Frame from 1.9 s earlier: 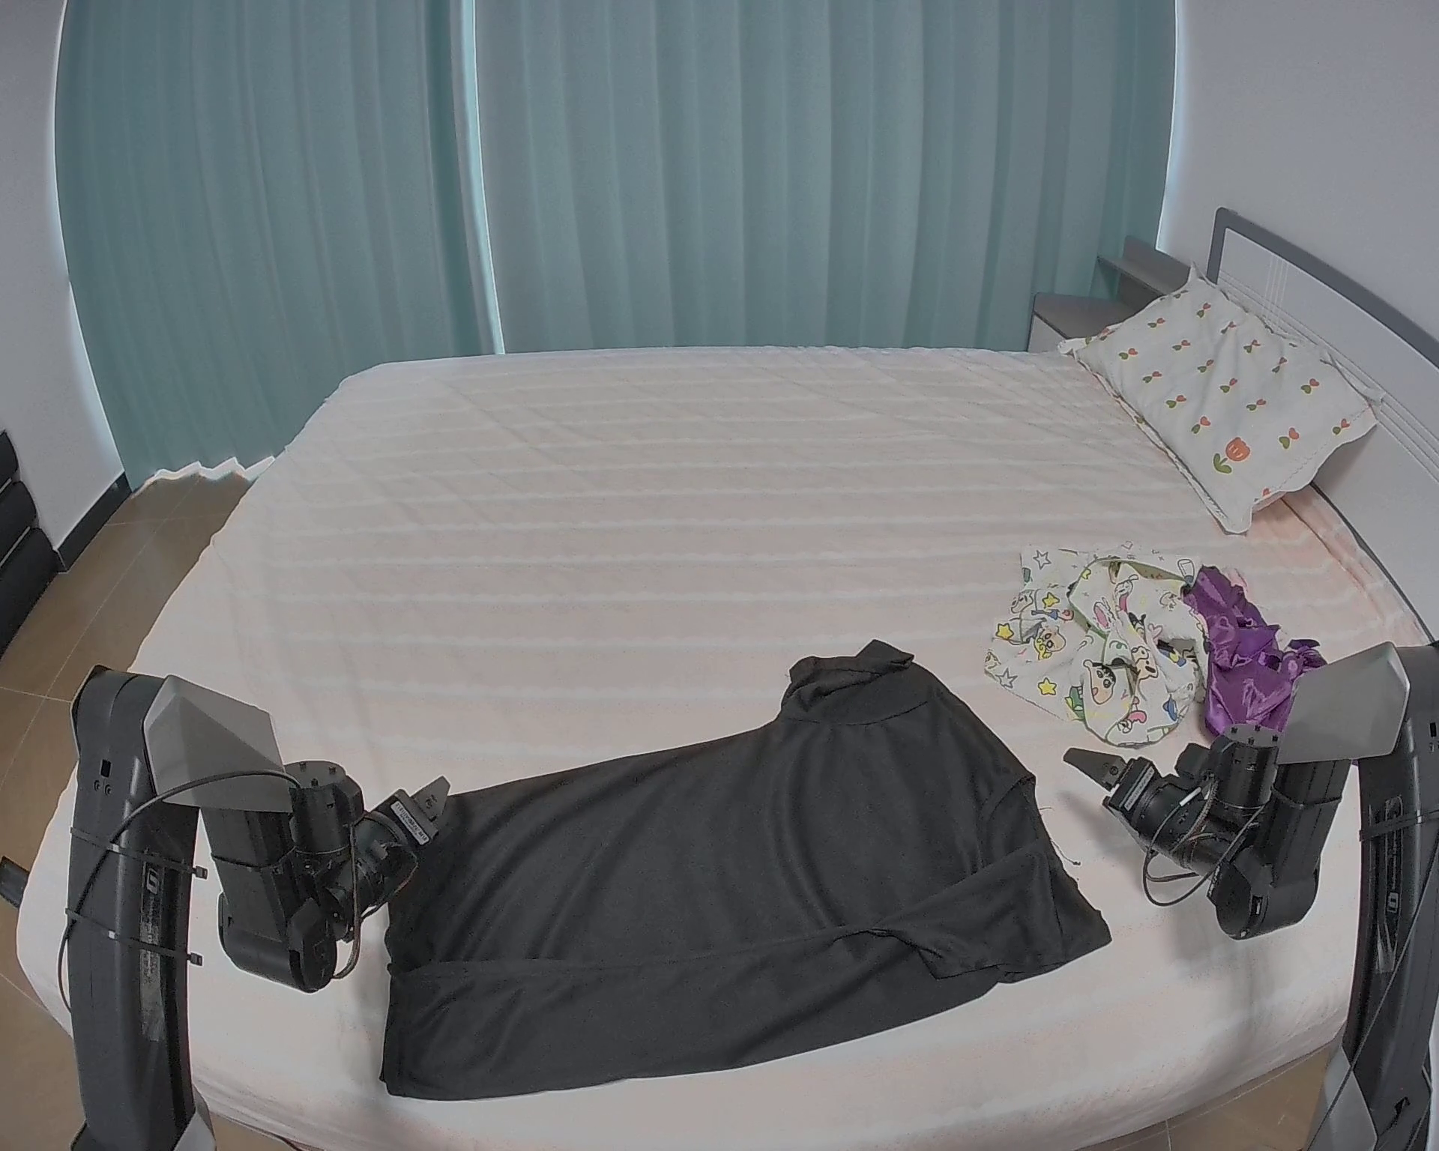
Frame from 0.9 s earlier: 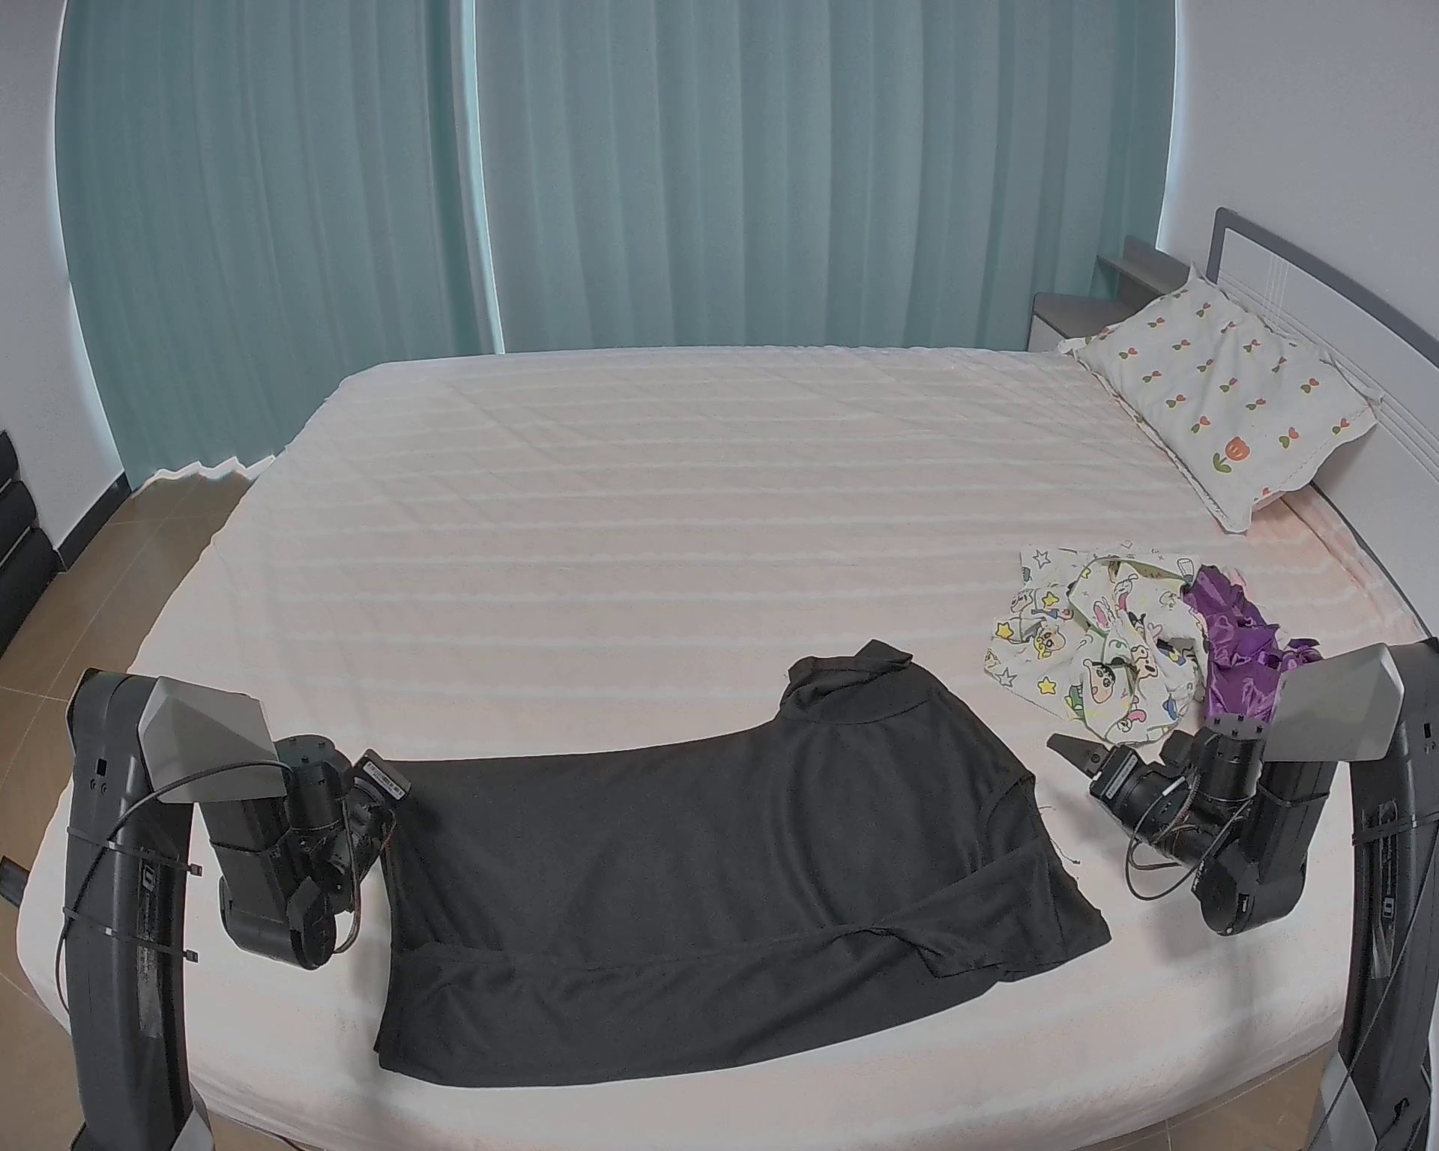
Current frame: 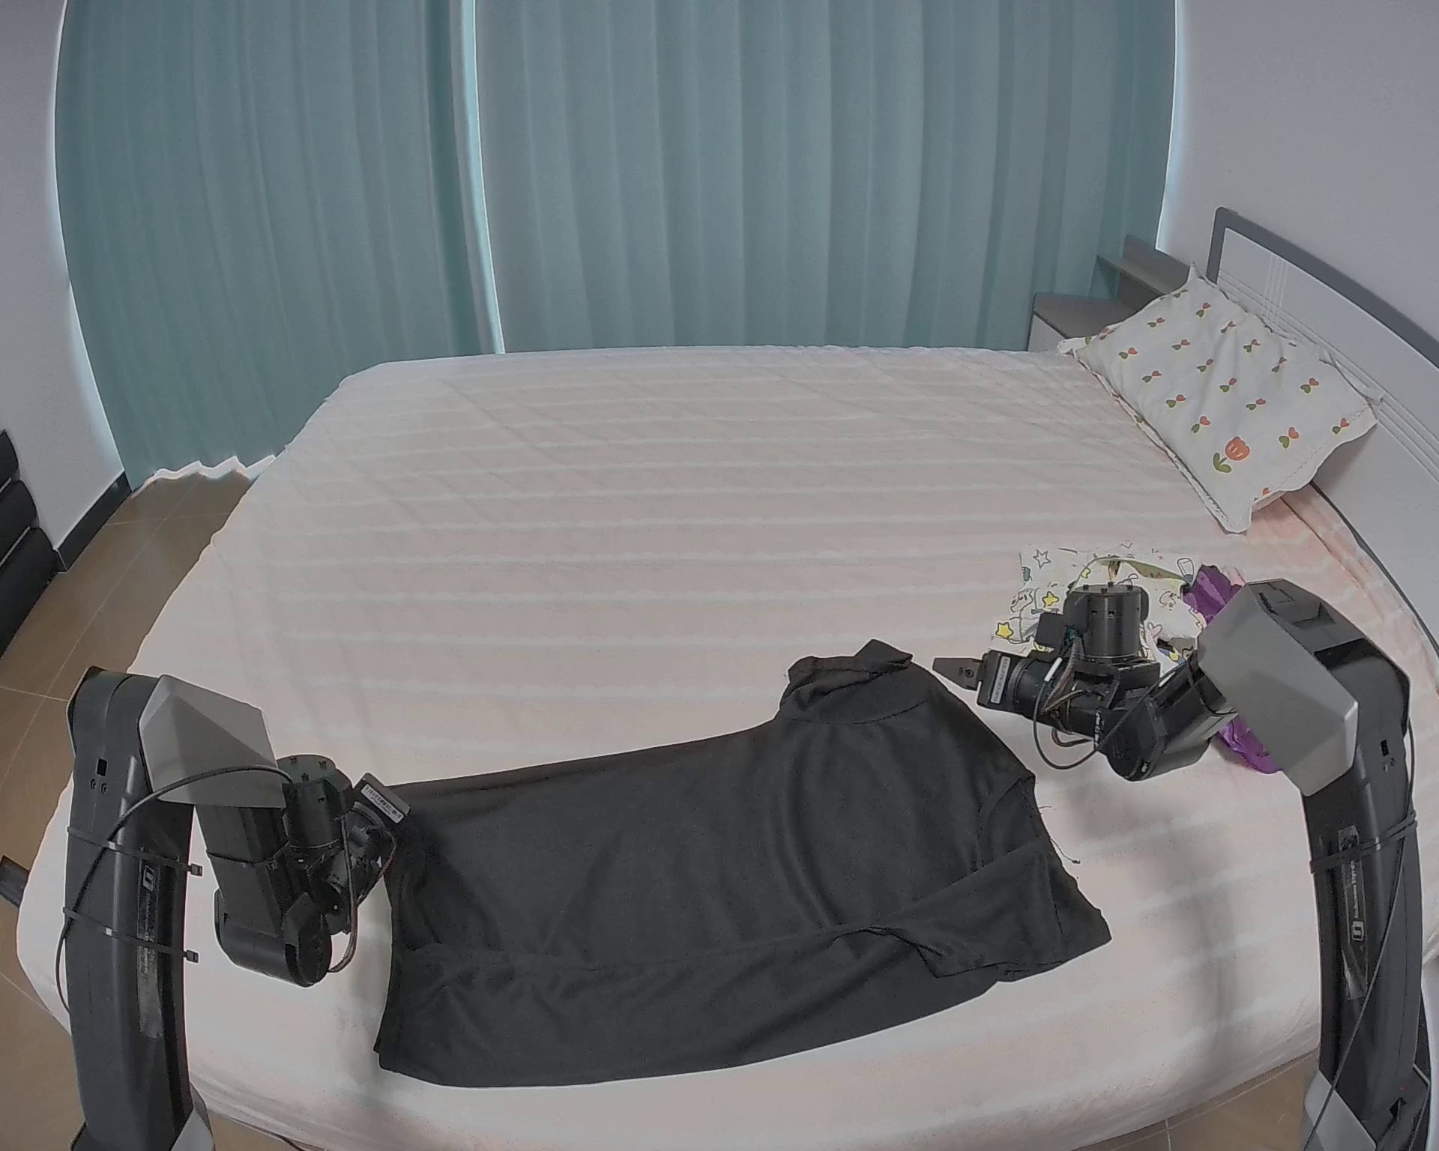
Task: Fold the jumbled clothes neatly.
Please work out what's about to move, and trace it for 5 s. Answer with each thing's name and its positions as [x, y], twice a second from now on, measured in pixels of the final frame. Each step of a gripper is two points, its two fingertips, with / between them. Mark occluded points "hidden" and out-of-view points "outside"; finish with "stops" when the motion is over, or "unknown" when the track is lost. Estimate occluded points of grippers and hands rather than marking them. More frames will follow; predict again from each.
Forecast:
black T-shirt: [735, 879] [735, 881] [735, 879] [735, 876] [734, 874] [732, 878] [730, 894] [728, 913] stops
robot's left gripper: [375, 795]/[378, 792] [374, 803]/[376, 800] [374, 803]/[376, 799] [365, 788]/[367, 785] [350, 775]/[353, 772] [347, 791]/[350, 787] [350, 818]/[354, 816] [351, 897]/[355, 894] [376, 964]/[384, 959] [336, 976]/[403, 924] [355, 955]/[402, 885]
robot's right gripper: [939, 663]/[1006, 677] [903, 673]/[970, 684] [928, 684]/[932, 685] [952, 659]/[956, 660] [962, 645]/[966, 646] [983, 668]/[987, 670] [1004, 722]/[1007, 724] [1024, 788]/[1028, 789] [1028, 829]/[1041, 834] [1022, 772]/[1074, 814] [969, 745]/[1021, 781]

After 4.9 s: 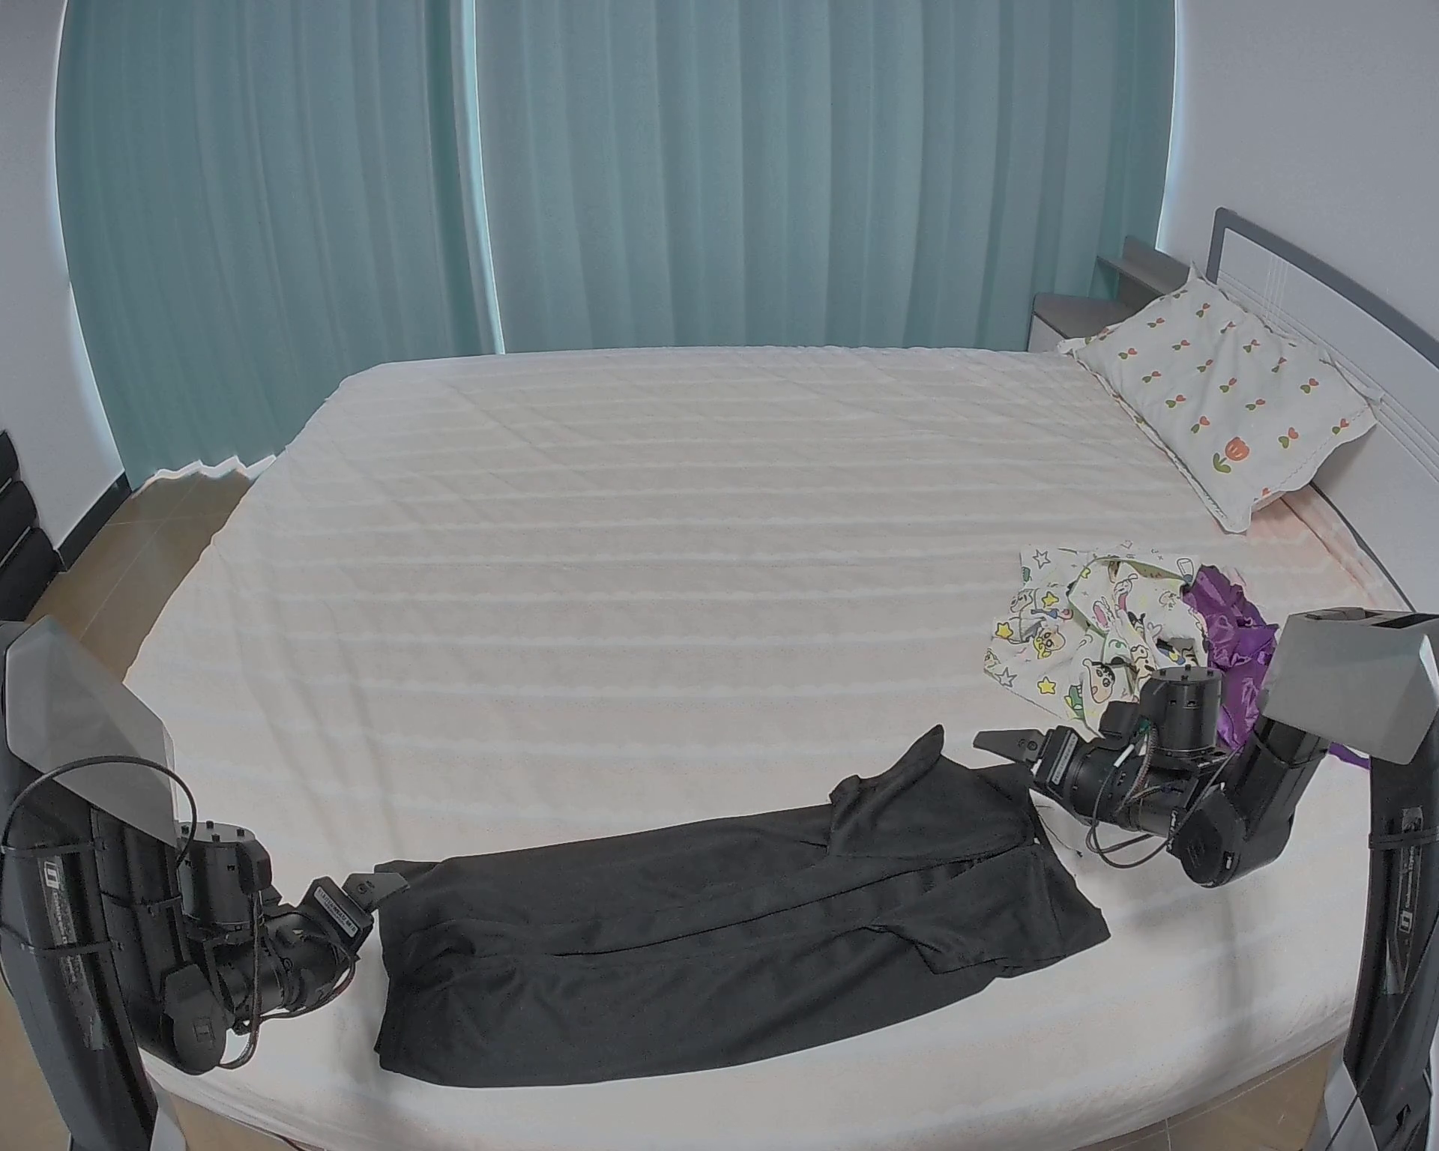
black T-shirt: [731, 924] [731, 924] [731, 924] [731, 924] [731, 924] [731, 917] [729, 901] stops
robot's left gripper: [353, 955]/[401, 885] [359, 960]/[408, 891] [360, 964]/[409, 895] [360, 966]/[411, 899] [362, 967]/[413, 900] [364, 969]/[416, 903] [358, 996]/[423, 940] [368, 1019]/[448, 975] [397, 1041]/[402, 1039] [389, 1045]/[398, 1042] [373, 1008]/[440, 950]
robot's right gripper: [980, 738]/[1030, 779] [959, 765]/[1004, 791] [1000, 801]/[1002, 802] [1022, 835]/[1025, 836] [1019, 839]/[1048, 845] [1012, 811]/[1067, 830] [1024, 812]/[1073, 840] [1023, 827]/[1072, 857] [1023, 828]/[1072, 858] [1022, 831]/[1071, 861] [1001, 839]/[1052, 873]

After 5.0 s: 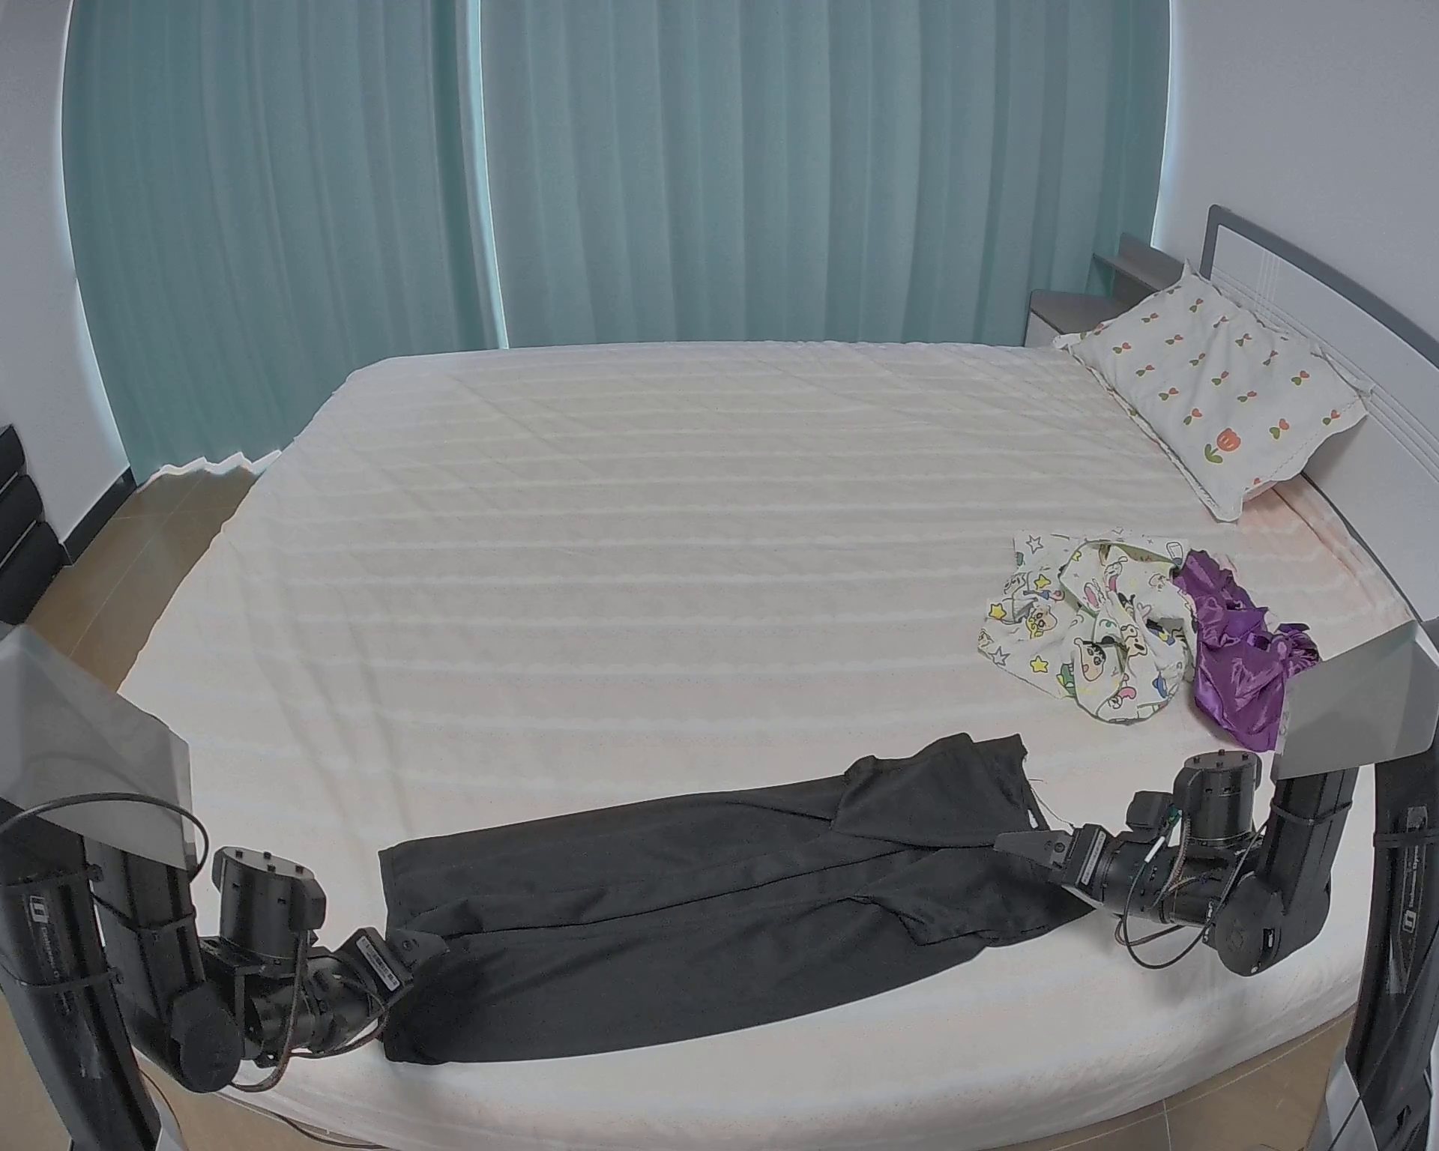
black T-shirt: [726, 897] [726, 897] [726, 897] [726, 897] [726, 897] [726, 897] [752, 900] [792, 907] [807, 910] stops
robot's left gripper: [373, 1008]/[440, 950] [388, 980]/[442, 914] [390, 981]/[445, 917] [390, 984]/[445, 920] [391, 986]/[446, 922] stops
robot's right gripper: [1001, 839]/[1052, 873] [991, 851]/[1048, 884] [1001, 875]/[1034, 887] [1052, 877]/[1055, 878] [1042, 870]/[1075, 880] [966, 792]/[1024, 819] [892, 759]/[952, 784] [892, 740]/[952, 764] [902, 720]/[961, 746] [875, 760]/[936, 781] [889, 751]/[944, 778]

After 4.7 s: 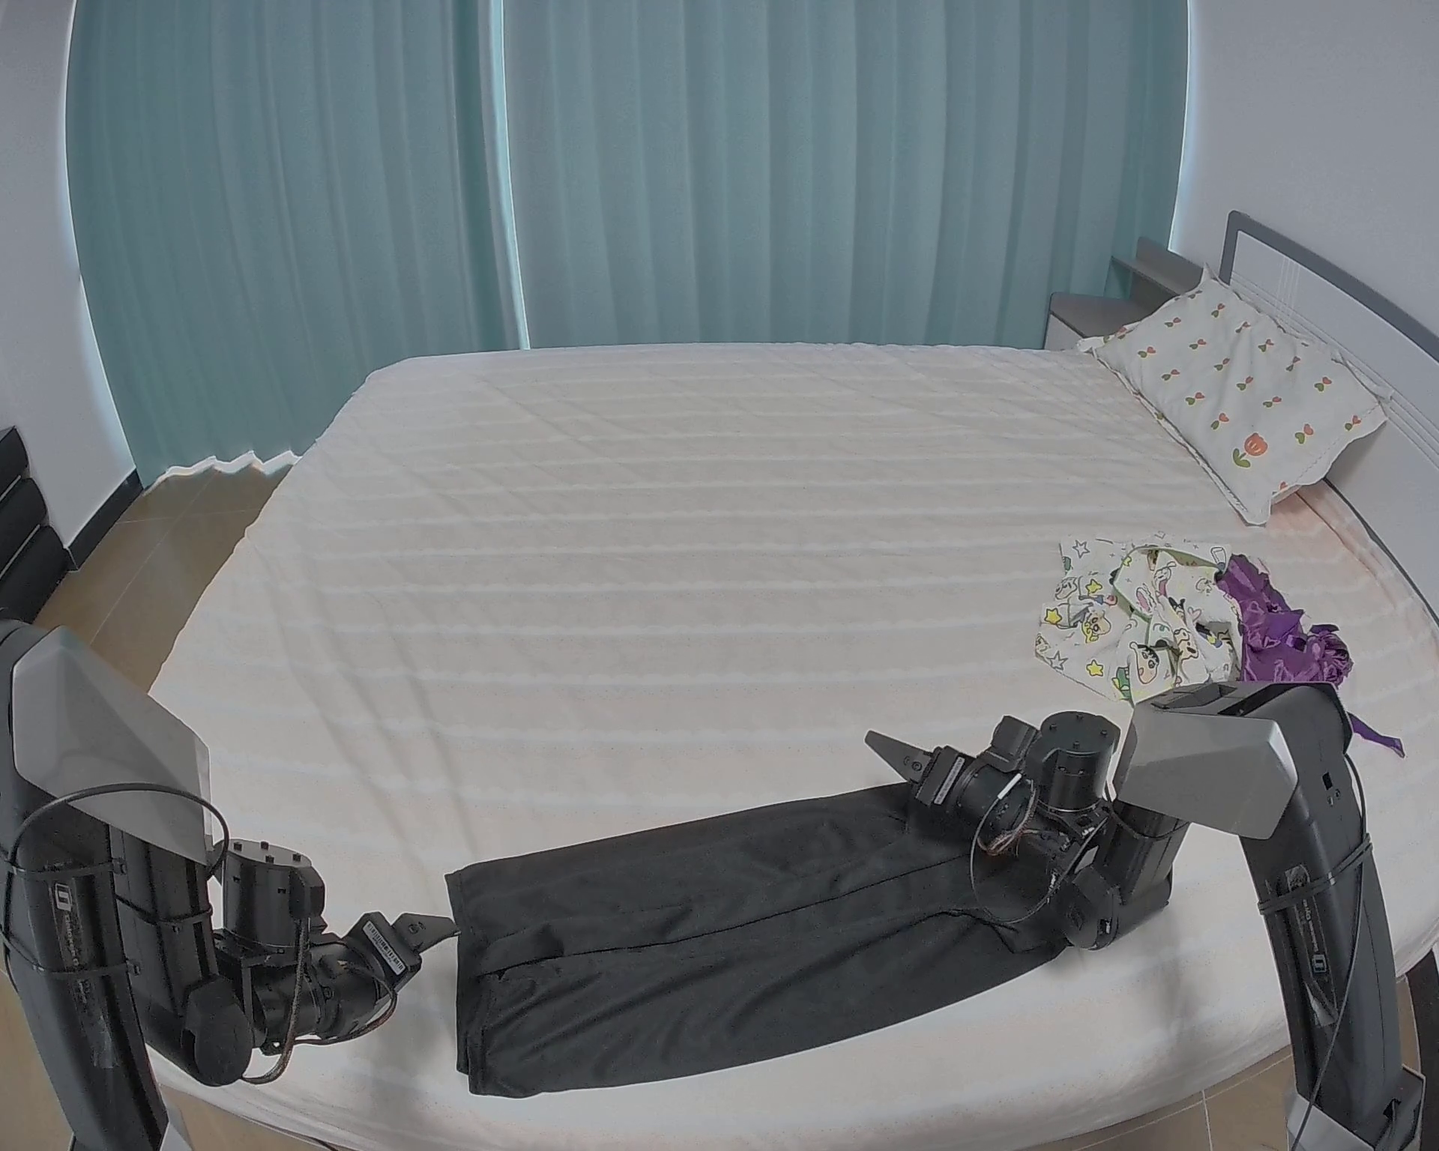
black T-shirt: [807, 910] [804, 896] [802, 882] [800, 876] [799, 874] [798, 872] [798, 868] [798, 868] [773, 869] [717, 872] [708, 886]
robot's left gripper: [391, 990]/[451, 929] [391, 991]/[452, 930] [388, 972]/[448, 910] [420, 845]/[487, 796] [445, 854]/[513, 815] [469, 824]/[473, 822] [464, 803]/[470, 800] [425, 843]/[490, 789] [433, 844]/[501, 790] [435, 842]/[504, 788] [444, 841]/[514, 788]
robot's right gripper: [873, 735]/[930, 756] [919, 736]/[972, 768] [938, 721]/[989, 755] [935, 725]/[986, 758] [932, 727]/[984, 760] [932, 728]/[984, 761] [934, 727]/[986, 760] [948, 715]/[999, 749] [991, 688]/[1039, 725] [986, 712]/[1032, 751] [955, 712]/[1001, 744]

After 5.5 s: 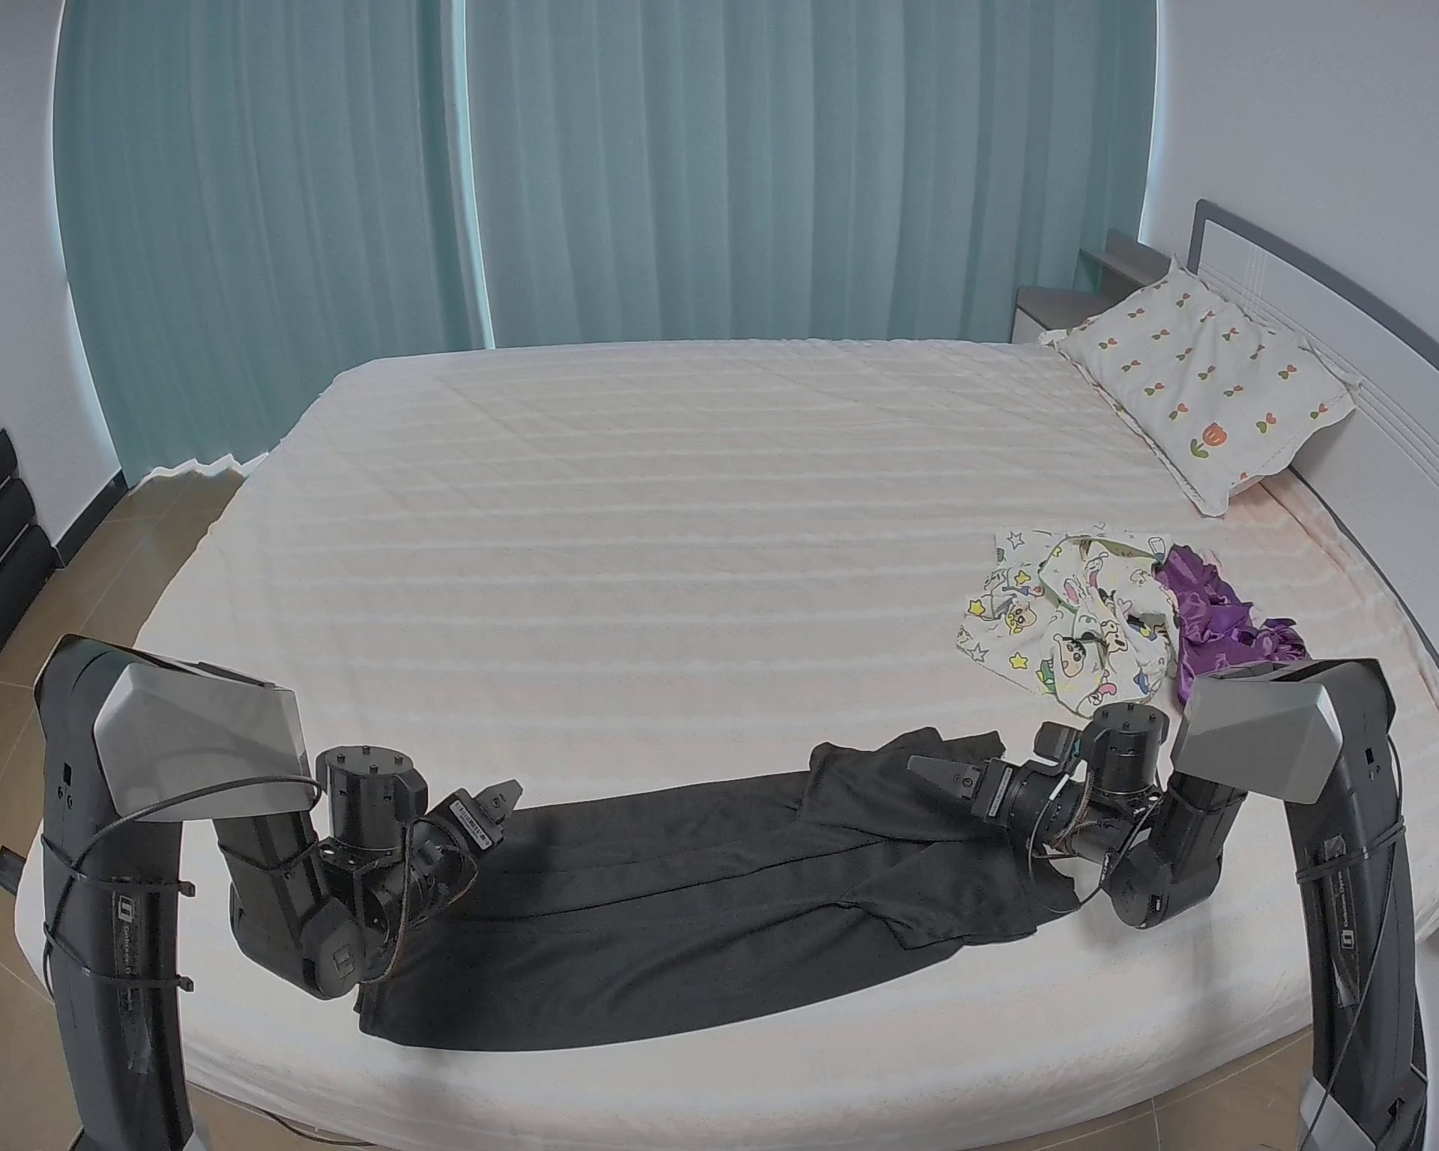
black T-shirt: [708, 886] [708, 886] [708, 887] [708, 888] [708, 888] [679, 888] [641, 896] [618, 901] stops
robot's left gripper: [445, 842]/[514, 788] [445, 844]/[513, 791] [444, 847]/[513, 794] [466, 841]/[538, 790] [543, 840]/[625, 786] [584, 843]/[669, 787] [620, 843]/[709, 789] [668, 831]/[757, 778] [664, 845]/[752, 795] [654, 880]/[747, 840] [670, 881]/[765, 840]
robot's right gripper: [917, 758]/[969, 774] [931, 785]/[962, 795] [973, 806]/[975, 807] [952, 785]/[1007, 801] [955, 774]/[1010, 791] [969, 747]/[1022, 768] stops

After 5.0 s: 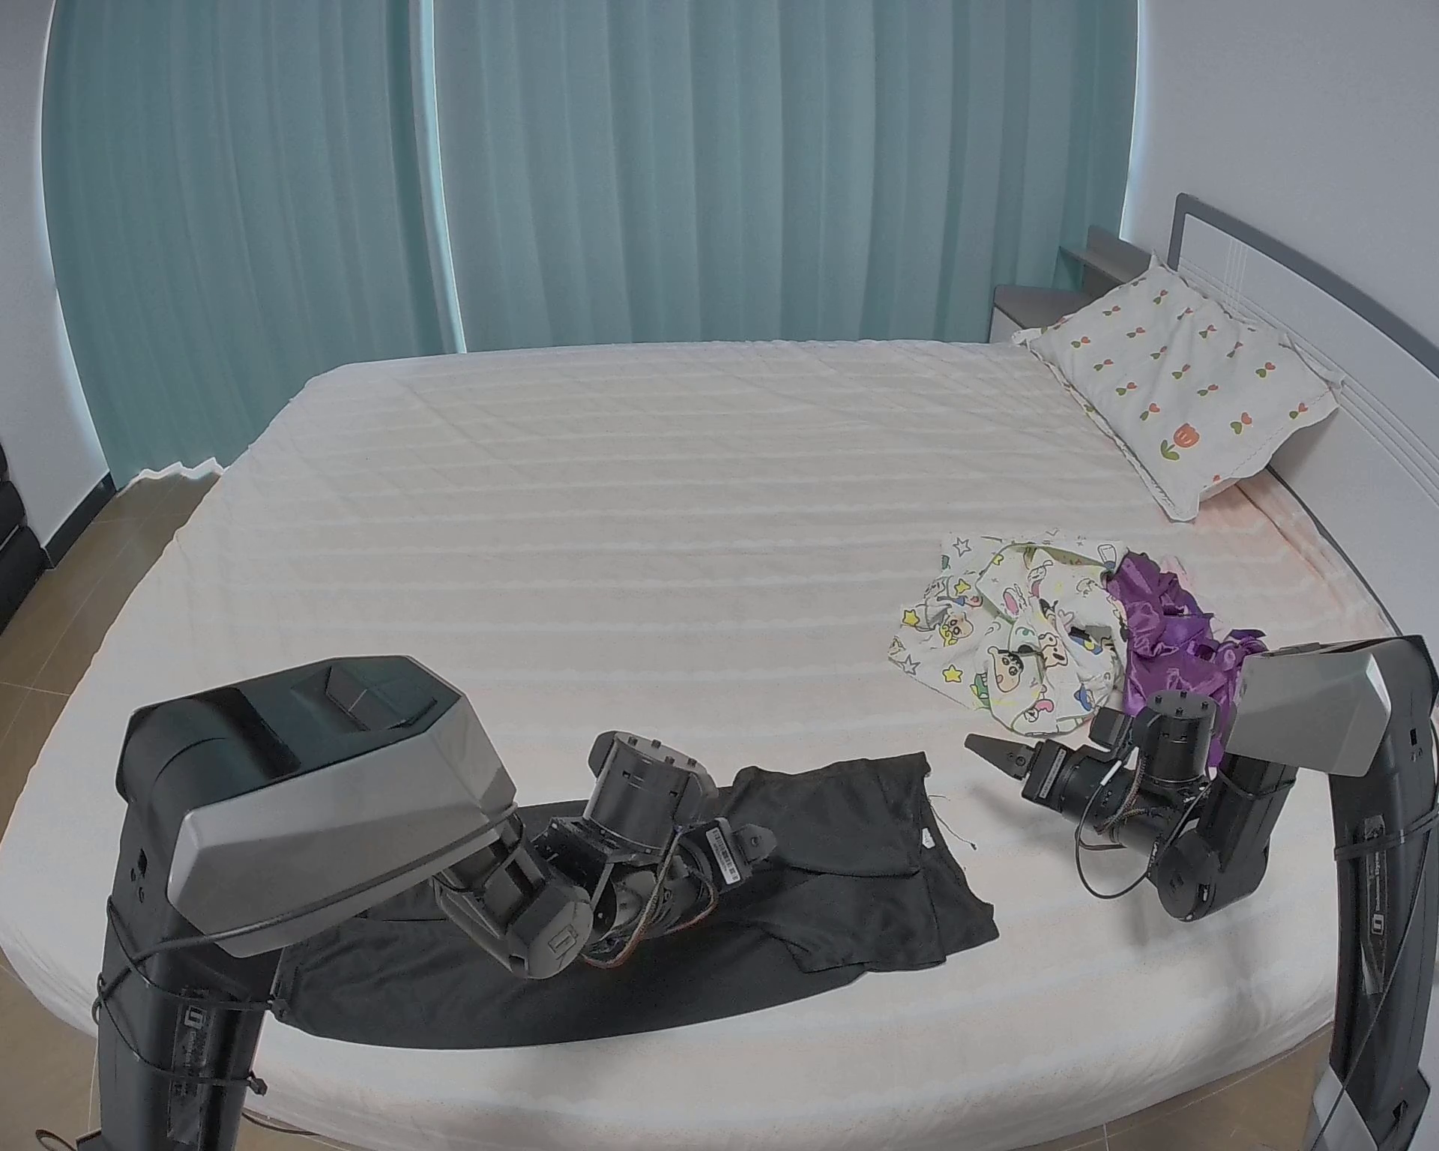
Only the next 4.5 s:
black T-shirt: [618, 901] [618, 901] [613, 901] [594, 909] [589, 910] [589, 912] [589, 913] [589, 913] [597, 913] [637, 917]
robot's left gripper: [670, 881]/[765, 840] [673, 840]/[763, 793] [672, 849]/[760, 796] [666, 836]/[753, 782] [654, 837]/[743, 788] [660, 880]/[753, 836] [656, 883]/[751, 839] [638, 854]/[731, 803] [546, 865]/[635, 808] [452, 900]/[528, 834]

